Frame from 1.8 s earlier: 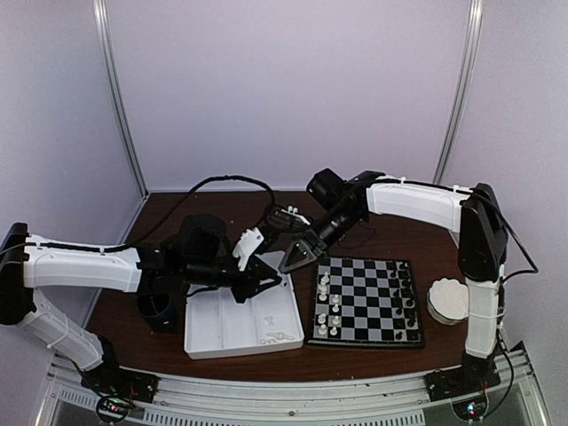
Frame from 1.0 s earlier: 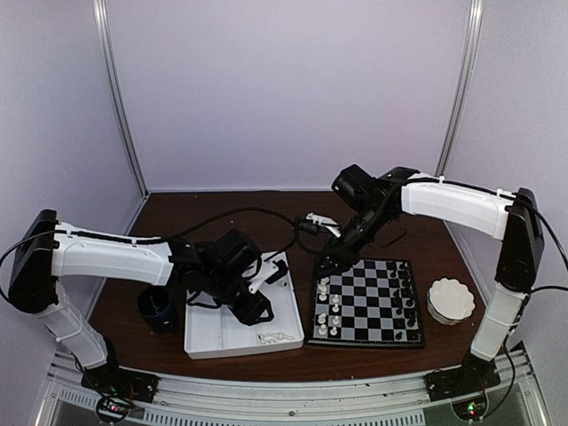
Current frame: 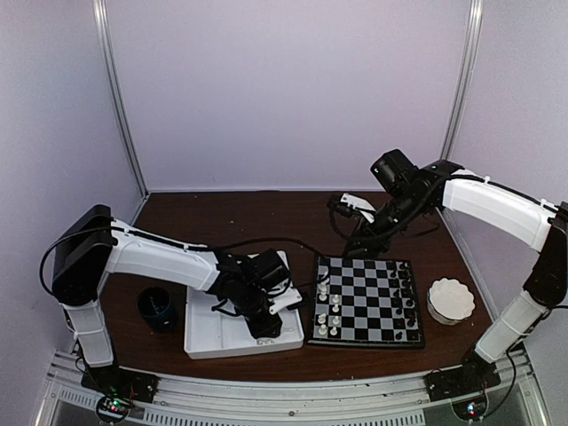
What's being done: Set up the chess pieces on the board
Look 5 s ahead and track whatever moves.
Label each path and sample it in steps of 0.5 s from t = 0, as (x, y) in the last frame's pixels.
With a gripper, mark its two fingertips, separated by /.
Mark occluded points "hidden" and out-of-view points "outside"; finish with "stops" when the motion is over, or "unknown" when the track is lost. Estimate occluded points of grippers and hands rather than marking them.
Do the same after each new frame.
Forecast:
white chess bishop: (282, 331) hidden hidden (270, 293) (274, 291) (273, 292) (272, 294) (272, 299) (271, 301) (270, 298) (273, 255)
white chess pawn: hidden hidden hidden (262, 286) (266, 287) (266, 286) (265, 286) (266, 291) (267, 293) (269, 290) (273, 246)
robot's left gripper: (274, 330)/(277, 335) (264, 311)/(267, 313) (265, 308)/(270, 313) (262, 273)/(270, 284) (265, 280)/(270, 293) (268, 286)/(280, 290) (257, 277)/(269, 281) (264, 289)/(276, 290) (265, 291)/(276, 292) (271, 292)/(273, 292) (276, 237)/(279, 237)
robot's right gripper: (344, 257)/(348, 249) (342, 256)/(345, 249) (340, 260)/(343, 252) (343, 258)/(346, 250) (355, 257)/(358, 249) (357, 257)/(360, 248) (357, 258)/(360, 249) (357, 257)/(359, 248) (357, 257)/(359, 249) (357, 258)/(359, 249) (351, 246)/(355, 239)

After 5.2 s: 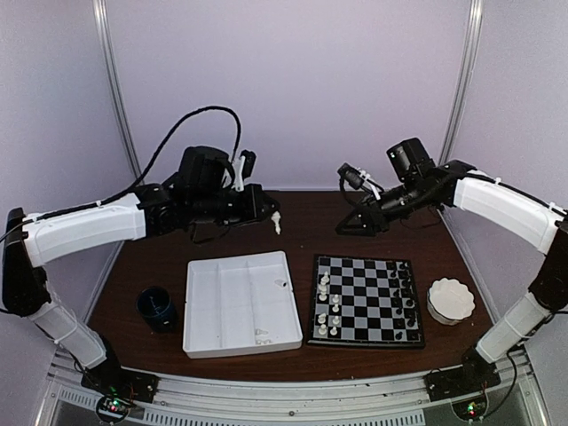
white chess bishop: (277, 225) (284, 202) (283, 191) (284, 191) (299, 199) (337, 259) hidden hidden hidden hidden hidden
white chess pawn: (275, 215) (280, 193) (277, 186) (278, 186) (267, 191) (217, 191) (208, 194) (202, 197) (196, 200) stops
robot's left gripper: (275, 207)/(277, 206) (277, 186)/(279, 185) (276, 175)/(277, 174) (277, 176)/(278, 175) (268, 184)/(269, 183) (216, 181)/(218, 181) (200, 194)/(202, 194) stops
robot's right gripper: (337, 231)/(340, 226) (293, 197)/(292, 207) (289, 197)/(287, 205) (289, 196)/(288, 200) (300, 208)/(300, 208) (346, 260)/(346, 258) (343, 288)/(342, 286) (335, 294)/(334, 292) (334, 298)/(332, 297) (334, 301)/(332, 300) (332, 303)/(331, 302)

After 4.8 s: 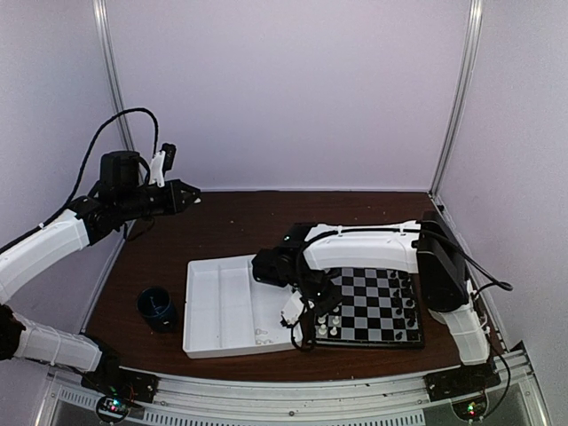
white chess pawn: (196, 200) (197, 200) (210, 205) (229, 212) (250, 218) (282, 216) (299, 211) (304, 207) (306, 208) (310, 215) (310, 221)
robot's left gripper: (197, 193)/(199, 193) (198, 193)/(199, 193) (198, 193)/(200, 193) (206, 194)/(208, 193) (253, 213)/(254, 213) (289, 216)/(290, 217) (303, 198)/(303, 200) (310, 196)/(310, 198) (309, 192)/(312, 195) (300, 178)/(306, 177) (299, 215)/(306, 214)
robot's right gripper: (332, 302)/(331, 301) (333, 304)/(331, 301) (333, 305)/(329, 300) (336, 287)/(330, 279) (341, 227)/(343, 217) (319, 223)/(321, 215) (310, 215)/(311, 208) (305, 214)/(306, 209) (305, 213)/(305, 211) (311, 228)/(311, 225) (312, 230)/(312, 227)

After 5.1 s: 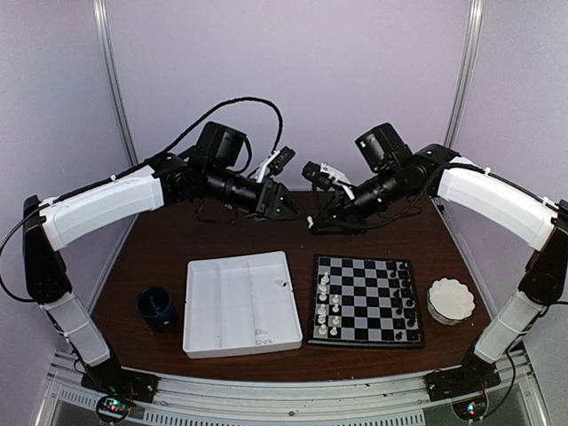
white chess pawn: (310, 222) (310, 225) (315, 226) (325, 239) (341, 269) (342, 278) (338, 284) (336, 287) stops
robot's left gripper: (300, 217)/(307, 216) (306, 222)/(310, 221) (310, 223)/(312, 223) (320, 226)/(322, 227) (342, 266)/(343, 267) (342, 275)/(343, 276) (339, 282)/(339, 283) (337, 287)/(337, 289) (336, 285)/(338, 288) (340, 284)/(342, 288) (327, 242)/(335, 248)
robot's right gripper: (311, 232)/(312, 229) (310, 233)/(311, 230) (312, 235)/(313, 231) (380, 229)/(385, 219) (408, 249)/(415, 241) stops

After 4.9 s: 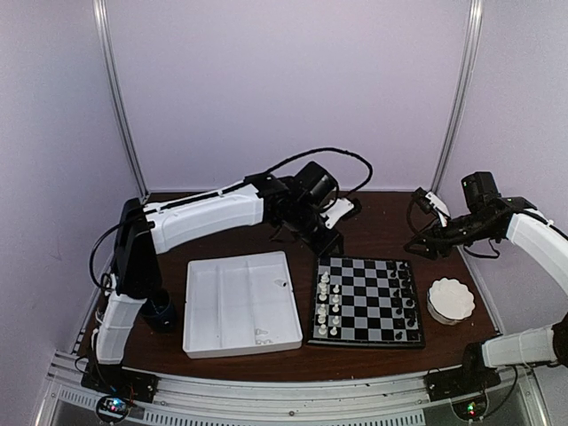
robot's left gripper: (334, 248)/(341, 255) (320, 261)/(329, 265) (322, 275)/(331, 279) (323, 278)/(330, 282) (323, 277)/(328, 280) (324, 279)/(327, 280) (325, 279)/(328, 281) (325, 281)/(327, 283) (321, 281)/(326, 285) (309, 266)/(317, 273) (267, 261)/(277, 266)

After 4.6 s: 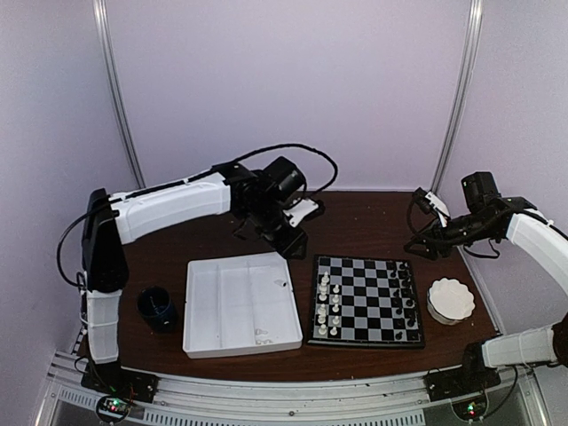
white chess knight: (281, 283) (281, 283) (281, 283) (281, 286) (281, 289) (280, 292) hidden hidden hidden (280, 230) (285, 236)
robot's left gripper: (293, 250)/(302, 257) (267, 268)/(278, 272) (271, 281)/(283, 281) (283, 278)/(291, 277) (279, 285)/(288, 285) (275, 291)/(287, 292) (271, 295)/(281, 296) (266, 291)/(275, 294) (277, 261)/(283, 268) (278, 230)/(283, 240) (283, 236)/(287, 248)
robot's right gripper: (405, 248)/(412, 240) (405, 251)/(411, 243) (404, 252)/(411, 243) (404, 254)/(411, 245) (404, 254)/(410, 245) (404, 253)/(410, 245) (404, 254)/(410, 244) (404, 254)/(410, 244) (398, 248)/(403, 240) (336, 224)/(338, 225) (294, 211)/(296, 221)

